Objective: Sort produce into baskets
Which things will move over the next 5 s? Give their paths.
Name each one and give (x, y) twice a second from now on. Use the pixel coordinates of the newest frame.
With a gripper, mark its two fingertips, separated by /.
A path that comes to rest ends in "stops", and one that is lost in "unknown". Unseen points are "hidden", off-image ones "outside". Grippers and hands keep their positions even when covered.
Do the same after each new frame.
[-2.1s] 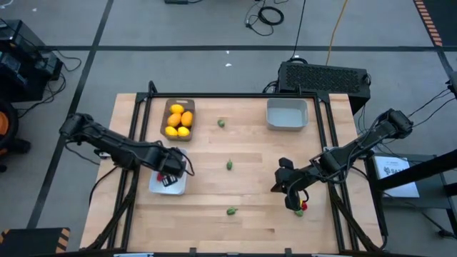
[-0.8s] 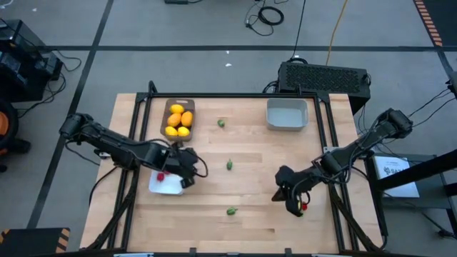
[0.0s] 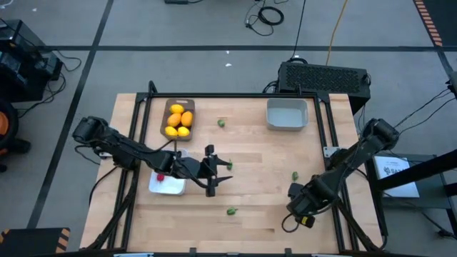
red radish: hidden hidden hidden hidden hidden hidden hidden (214, 187) (186, 173) (174, 176) (173, 177)
robot's left gripper: (232, 164)/(233, 176) (233, 165)/(234, 177) (234, 164)/(234, 176) (234, 165)/(234, 176) (234, 165)/(234, 176) (231, 165)/(231, 177) (200, 150)/(203, 161) (182, 138)/(188, 146) (168, 129)/(175, 137) (162, 126)/(169, 134) (163, 126)/(170, 134)
robot's right gripper: (309, 208)/(310, 207) (311, 210)/(311, 199) (309, 212)/(306, 198) (308, 212)/(305, 199) (305, 210)/(304, 203) (308, 207)/(307, 201) (267, 203)/(266, 197) (209, 189)/(208, 183) (182, 175)/(182, 169) (172, 177)/(173, 169) (182, 178)/(182, 164)

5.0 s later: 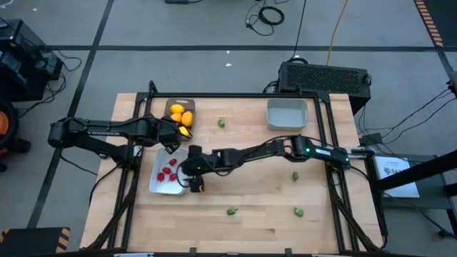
robot's left gripper: (163, 126)/(170, 134) (175, 128)/(182, 136) (212, 149)/(214, 159) (230, 160)/(231, 170) (230, 161)/(232, 171) (230, 162)/(231, 171) (229, 163)/(230, 173) (226, 166)/(227, 176) (223, 154)/(227, 163) (221, 151)/(226, 160) (216, 150)/(221, 160)
robot's right gripper: (182, 178)/(182, 164) (239, 172)/(237, 158) (278, 180)/(279, 165) (289, 177)/(295, 165) (291, 175)/(302, 168) (291, 179)/(299, 175) (292, 176)/(294, 175) (281, 149)/(283, 148) (285, 117)/(287, 115) (286, 114)/(290, 111) (282, 120)/(289, 114)

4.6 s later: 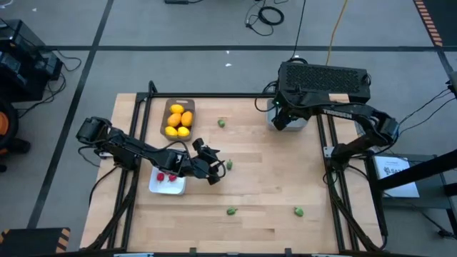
robot's left gripper: (220, 151)/(225, 161) (216, 150)/(221, 159) (204, 143)/(209, 152) stops
robot's right gripper: (285, 116)/(290, 112) (279, 120)/(286, 115) (252, 133)/(256, 126) (234, 162)/(231, 153) (233, 168)/(229, 160) (228, 168)/(223, 160) (229, 168)/(226, 163) (247, 154)/(246, 151) (267, 119)/(268, 116) (281, 112)/(283, 110) (279, 112)/(284, 108)

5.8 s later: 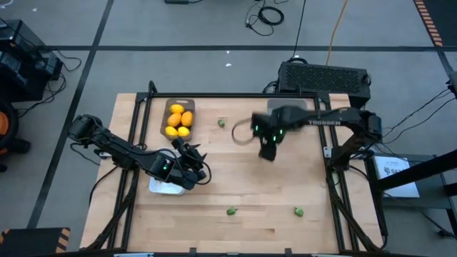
robot's right gripper: (266, 150)/(269, 143) (281, 189)/(284, 181) (297, 206)/(305, 197) (296, 215)/(305, 206) (295, 215)/(300, 210) (287, 205)/(289, 202) (274, 143)/(276, 139) (280, 116)/(284, 113) (278, 108)/(286, 104) (246, 111)/(252, 106) (222, 120)/(228, 114)

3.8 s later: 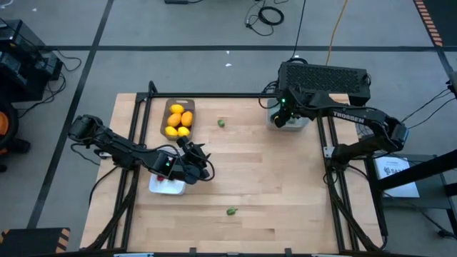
robot's right gripper: (282, 112)/(288, 108) (256, 109)/(263, 103) (229, 119)/(236, 114) (218, 124)/(225, 119) (220, 127)/(226, 122) (220, 127)/(222, 125) (220, 121)/(220, 120) (216, 121)/(222, 115) (218, 120)/(227, 114) (216, 120)/(224, 118) (216, 123)/(224, 121)

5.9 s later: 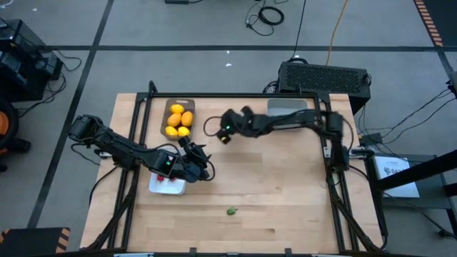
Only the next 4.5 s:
small green pepper: (231, 211) (231, 211) (231, 211) (231, 211) (231, 211) (231, 211) (231, 211) (232, 209) (234, 205) (236, 201)
robot's left gripper: (206, 145)/(211, 154) (207, 145)/(212, 155) (207, 146)/(213, 155) (207, 146)/(213, 155) (207, 146)/(212, 155) (210, 148)/(214, 158) (223, 168)/(223, 180) stops
robot's right gripper: (226, 124)/(228, 122) (271, 115)/(273, 113) (280, 108)/(283, 106) (281, 109)/(288, 103) (268, 134)/(274, 125) (247, 190)/(246, 179) (237, 215)/(234, 203) (230, 222)/(226, 208) (230, 218)/(227, 206) (232, 206)/(231, 201)

